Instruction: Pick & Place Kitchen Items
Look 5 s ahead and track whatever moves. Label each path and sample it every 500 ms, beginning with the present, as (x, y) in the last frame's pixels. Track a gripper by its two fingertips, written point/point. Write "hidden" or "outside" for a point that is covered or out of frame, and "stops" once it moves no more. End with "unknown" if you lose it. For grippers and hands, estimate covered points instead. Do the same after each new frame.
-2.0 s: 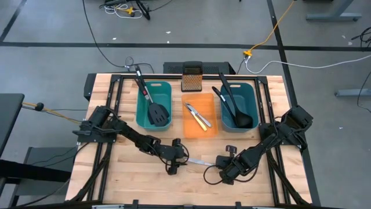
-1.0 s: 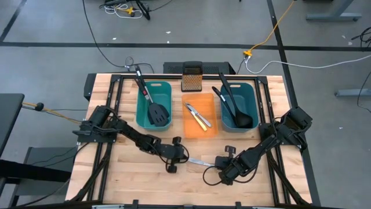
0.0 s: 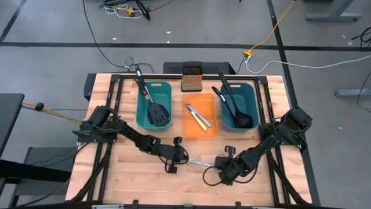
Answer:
robot's right gripper: (221, 167)/(222, 165) (222, 167)/(222, 165) (221, 167)/(222, 165) (222, 168)/(222, 165) (221, 178)/(223, 170) (222, 177)/(225, 169) (221, 174)/(222, 168) (222, 172)/(222, 169) (221, 170)/(222, 167) (221, 167)/(221, 164) (221, 167)/(221, 164)

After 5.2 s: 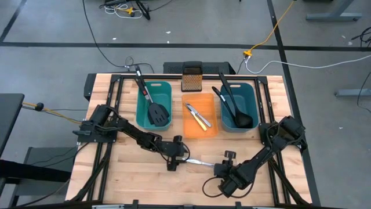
silver knife: (202, 163) (202, 163) (202, 163) (202, 163) (202, 163) (202, 163) (202, 164) (202, 164) (206, 158) (210, 151) (215, 144)
robot's left gripper: (188, 154)/(186, 163) (188, 158)/(186, 166) (189, 159)/(188, 162) (188, 159)/(188, 159) (187, 159)/(187, 159) (187, 159)/(187, 159) (185, 159)/(184, 162) (164, 140)/(164, 141) (152, 131)/(152, 131) stops
robot's right gripper: (221, 167)/(221, 164) (221, 167)/(221, 164) (221, 167)/(221, 164) (220, 167)/(221, 164) (218, 167)/(219, 164) (219, 167)/(219, 166) (219, 167)/(219, 166) (218, 167)/(218, 166) (217, 166)/(217, 165) (206, 164)/(206, 163) (218, 146)/(218, 145)

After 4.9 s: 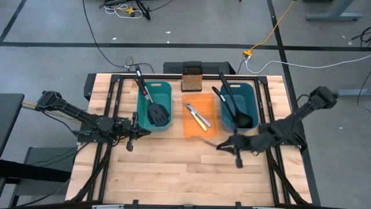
silver knife: (214, 145) (220, 134) (225, 122) (231, 110) (205, 105) (200, 107) (200, 110) stops
robot's right gripper: (216, 149)/(216, 148) (229, 132)/(229, 131) (233, 125)/(233, 125) (232, 117)/(232, 116) (218, 117)/(218, 116) (213, 121)/(213, 120) (208, 122)/(209, 122) (209, 124)/(209, 123) (204, 121)/(206, 119) (204, 115)/(204, 115) (231, 114)/(231, 114)

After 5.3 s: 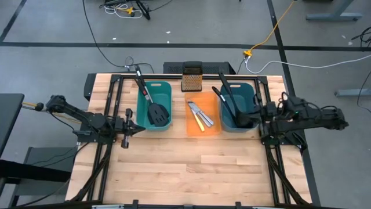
robot's right gripper: (240, 114)/(240, 114) (242, 115)/(242, 115) (235, 120)/(235, 120) stops

